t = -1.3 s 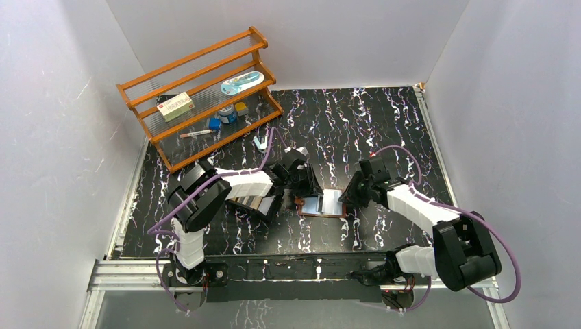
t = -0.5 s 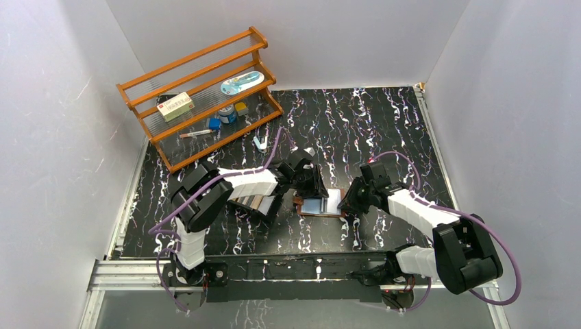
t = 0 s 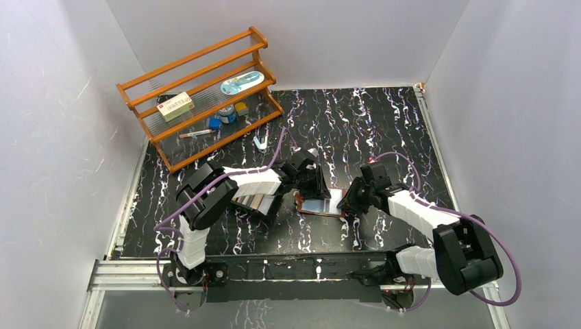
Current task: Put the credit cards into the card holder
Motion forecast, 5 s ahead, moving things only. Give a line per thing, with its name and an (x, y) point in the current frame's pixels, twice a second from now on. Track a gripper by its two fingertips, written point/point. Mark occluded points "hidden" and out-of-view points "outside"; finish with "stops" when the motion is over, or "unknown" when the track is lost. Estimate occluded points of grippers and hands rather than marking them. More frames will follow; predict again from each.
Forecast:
robot's left gripper: (325, 198)/(330, 197) (315, 188)/(323, 188) (266, 175)/(275, 178) (240, 181)/(249, 185) (241, 188)/(247, 191) (248, 190)/(250, 191) (252, 191)/(253, 192) (253, 192)/(254, 193) (249, 180)/(249, 180) (270, 166)/(270, 166) (298, 163)/(298, 163)
robot's right gripper: (338, 205)/(343, 208) (339, 201)/(345, 205) (340, 196)/(346, 199) (341, 198)/(347, 201) (341, 198)/(347, 201) (341, 198)/(346, 201) (340, 197)/(346, 200) (340, 197)/(345, 200) (333, 196)/(339, 200) (315, 183)/(319, 185) (312, 166)/(313, 168)

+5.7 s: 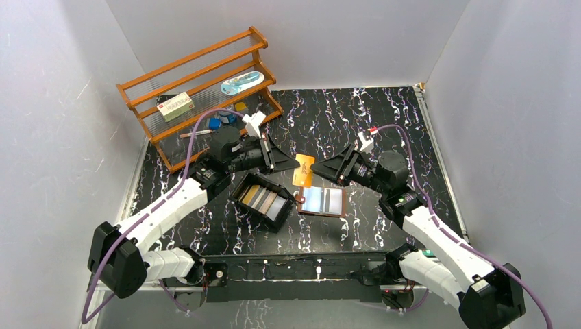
orange credit card: (304, 170) (305, 171) (310, 179) (326, 190) (330, 194) (328, 197) (328, 198) (329, 196) (329, 198) stops
robot's left gripper: (299, 164)/(299, 164) (300, 164)/(300, 164) (287, 165)/(295, 164) (286, 176)/(293, 176) (294, 181)/(300, 181) (299, 189)/(302, 189) (301, 193)/(302, 193) stops
robot's right gripper: (312, 165)/(314, 169) (312, 166)/(313, 167) (318, 173)/(318, 173) (333, 185)/(333, 185) (335, 188)/(335, 188) (333, 192)/(333, 192) (333, 194)/(333, 194) (334, 189)/(334, 189) (335, 196)/(335, 196) stops

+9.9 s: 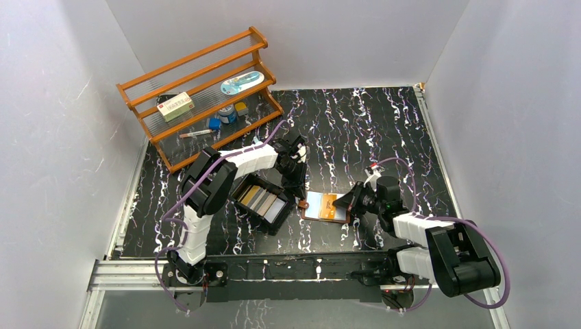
orange credit card: (329, 206) (330, 206) (328, 202) (327, 198) (327, 194) (326, 194) (325, 193) (324, 193) stops
brown leather card holder: (327, 207) (328, 207) (330, 204) (331, 199) stops
robot's left gripper: (304, 198)/(305, 198) (305, 198)/(306, 198) (307, 197)/(307, 197) (307, 189)/(307, 189) (307, 191)/(308, 191) (308, 192)/(309, 192) (308, 191)/(309, 191) (308, 191)/(309, 191) (308, 191)/(309, 191) (308, 189)/(309, 189) (307, 187)/(311, 186)
robot's right gripper: (334, 203)/(334, 203) (336, 202)/(336, 202) (333, 201)/(333, 201) (332, 187)/(334, 189) (334, 189)/(340, 192) (328, 190)/(334, 192) (323, 192)/(329, 194) (325, 189)/(333, 192) (321, 191)/(329, 193) (323, 192)/(330, 194) (334, 189)/(347, 193)

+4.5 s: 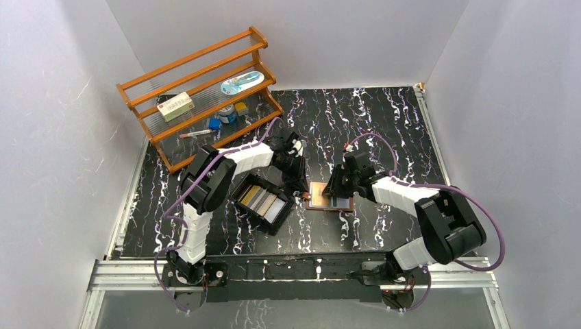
robot's left gripper: (308, 191)/(308, 190) (308, 186)/(311, 186) (308, 188)/(313, 188) (309, 190)/(311, 190) (311, 190)/(312, 190) (310, 191)/(312, 191) (303, 190)/(308, 190) (303, 191)/(306, 190) (303, 191)/(306, 190) (313, 192)/(315, 192) (322, 191)/(324, 191)
robot's right gripper: (323, 192)/(328, 194) (331, 188)/(343, 192) (345, 191)/(362, 198) (341, 193)/(356, 201) (337, 185)/(350, 194) (337, 185)/(349, 194) (339, 193)/(354, 201) (335, 190)/(348, 198) (333, 183)/(343, 192) (329, 182)/(336, 192) (339, 186)/(345, 190)

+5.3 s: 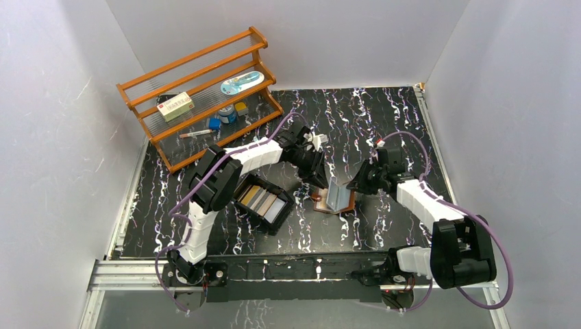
robot's left gripper: (325, 188)/(328, 188) (320, 193)/(322, 196) (315, 187)/(315, 196) (317, 187)/(316, 197) (316, 192)/(316, 193) (323, 187)/(323, 187) (320, 183)/(320, 183) (324, 181)/(324, 181) (321, 182)/(321, 182) (320, 184)/(320, 184) (323, 192)/(323, 192)
robot's right gripper: (348, 186)/(350, 187) (352, 181)/(353, 182) (350, 183)/(352, 183) (349, 183)/(351, 184) (348, 183)/(352, 185) (342, 178)/(348, 183) (351, 176)/(367, 188) (345, 190)/(357, 203) (352, 190)/(369, 204) (345, 195)/(360, 209) (341, 191)/(350, 201)

